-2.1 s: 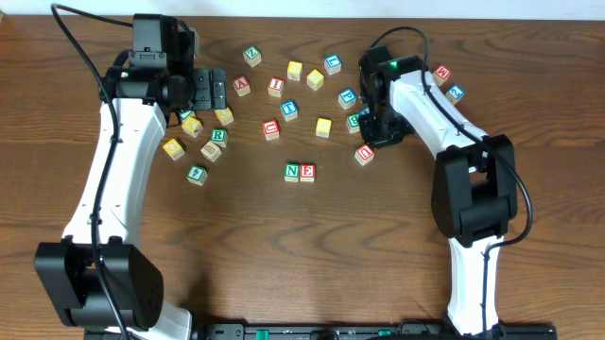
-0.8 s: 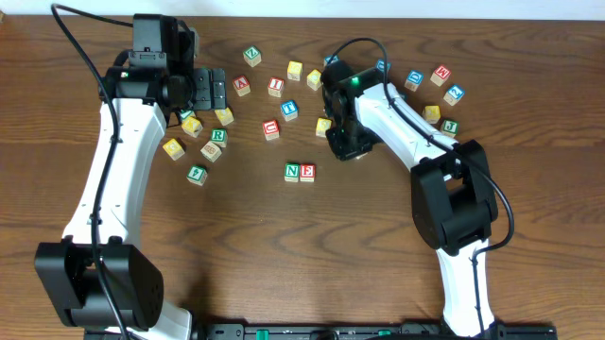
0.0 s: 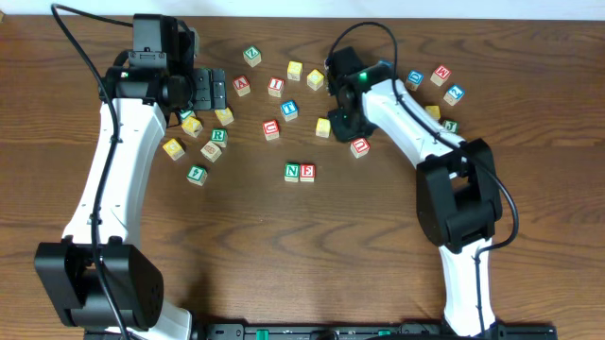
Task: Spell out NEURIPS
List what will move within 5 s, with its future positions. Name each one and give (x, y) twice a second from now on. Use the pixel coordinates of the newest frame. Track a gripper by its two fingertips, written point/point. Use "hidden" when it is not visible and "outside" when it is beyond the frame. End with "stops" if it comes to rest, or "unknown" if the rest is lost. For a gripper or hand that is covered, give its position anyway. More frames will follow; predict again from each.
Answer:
red U block: (359, 147) (360, 150) (361, 161) (358, 164) (355, 163) (355, 163) (355, 164) (349, 166) (338, 170) (329, 171) (325, 172)
robot's right gripper: (350, 133)/(354, 131) (363, 135)/(365, 135) (373, 156)/(376, 155) (369, 161)/(369, 161) (360, 140)/(375, 136) (344, 155)/(363, 150) (346, 164)/(361, 159) (349, 164)/(357, 163) (332, 169)/(341, 168) (324, 168)/(333, 169) (321, 170)/(331, 170)

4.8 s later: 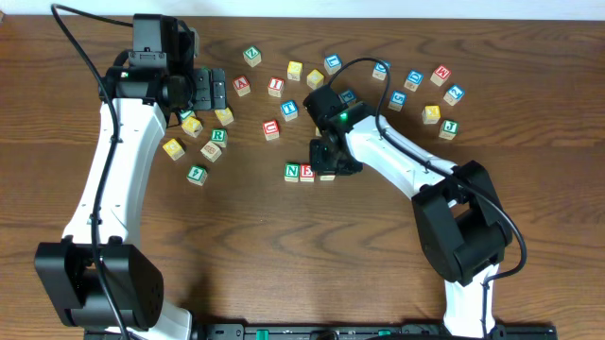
robot's right gripper: (322, 169)/(332, 170) (319, 171)/(330, 171) (317, 171)/(333, 172) (323, 167)/(337, 167) (339, 168)/(340, 168) (337, 174)/(337, 174) (334, 174)/(334, 174) stops

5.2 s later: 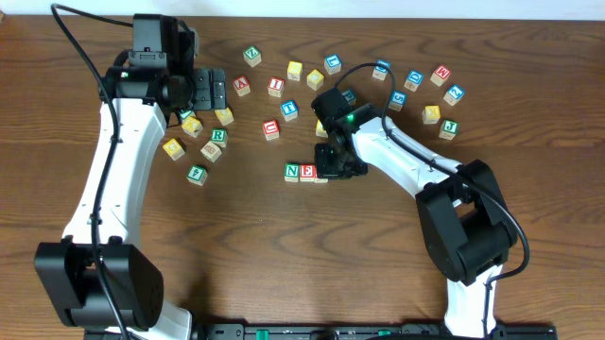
robot's right gripper: (331, 174)/(331, 174) (330, 174)/(330, 174) (329, 174)/(330, 174) (329, 175)/(331, 175) (346, 154)/(350, 154) (348, 117)/(368, 117) (335, 113)/(375, 112) stops

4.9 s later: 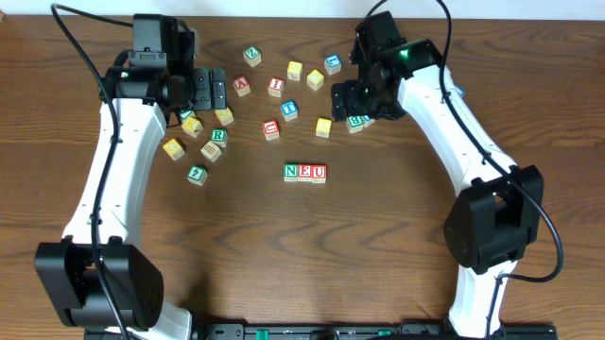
robot's left gripper: (172, 90)/(220, 90) (172, 90)/(220, 90) (172, 89)/(220, 89) (172, 89)/(220, 89) (172, 91)/(220, 91) (176, 93)/(218, 91) (189, 117)/(225, 111) (196, 128)/(226, 123) (204, 135)/(234, 131) (205, 137)/(234, 134) (213, 138)/(227, 136)
robot's right gripper: (334, 113)/(374, 111) (319, 116)/(358, 112) (312, 107)/(349, 103) (308, 92)/(346, 88) (308, 90)/(345, 86) (309, 95)/(348, 91) (332, 95)/(373, 93) (341, 93)/(382, 93) stops

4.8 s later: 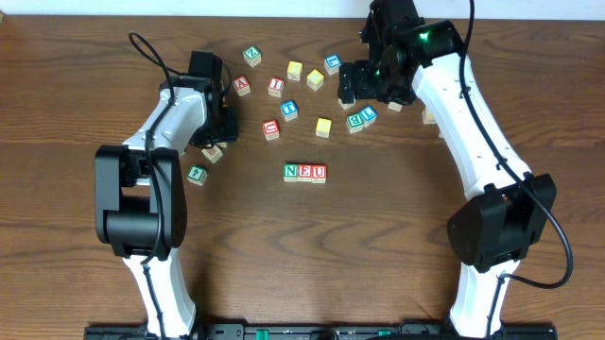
green R block: (219, 138) (221, 138) (221, 136) hidden hidden hidden hidden hidden hidden hidden (345, 173)
robot's left gripper: (211, 138)/(229, 136) (214, 138)/(226, 137) (215, 135)/(228, 134) (267, 131)/(280, 131) (327, 140)/(341, 142) (352, 155)/(366, 158) (345, 165)/(358, 166) (341, 169)/(354, 170) (336, 171)/(355, 172) (334, 170)/(357, 172) (320, 126)/(347, 130)
robot's right gripper: (341, 94)/(383, 93) (341, 94)/(383, 93) (344, 93)/(387, 92) (376, 82)/(421, 85) (444, 78)/(489, 91) (449, 84)/(494, 98) (449, 87)/(494, 101) (449, 87)/(494, 101) (448, 87)/(494, 101) (448, 87)/(494, 101) (437, 91)/(482, 103)

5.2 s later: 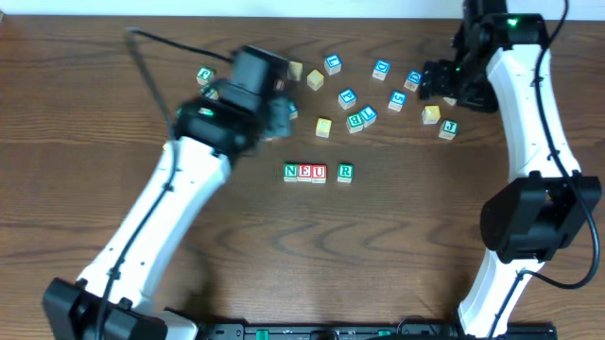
green R block: (345, 173) (345, 173) (345, 173) (345, 173) (345, 173) (345, 173) (342, 173) (338, 173) (335, 174) (330, 174) (327, 175)
robot's left gripper: (254, 113)/(281, 111) (174, 109)/(201, 101) (167, 106)/(195, 101) (172, 111)/(199, 107) (162, 113)/(209, 106) stops
robot's right gripper: (420, 97)/(466, 106) (382, 130)/(408, 131) (365, 146)/(376, 147) (364, 161)/(368, 161) (360, 165)/(363, 165) (359, 170)/(361, 170) (353, 172)/(356, 173) (347, 172)/(350, 172) (345, 172)/(349, 172) (339, 175)/(344, 176) (337, 174)/(346, 175)

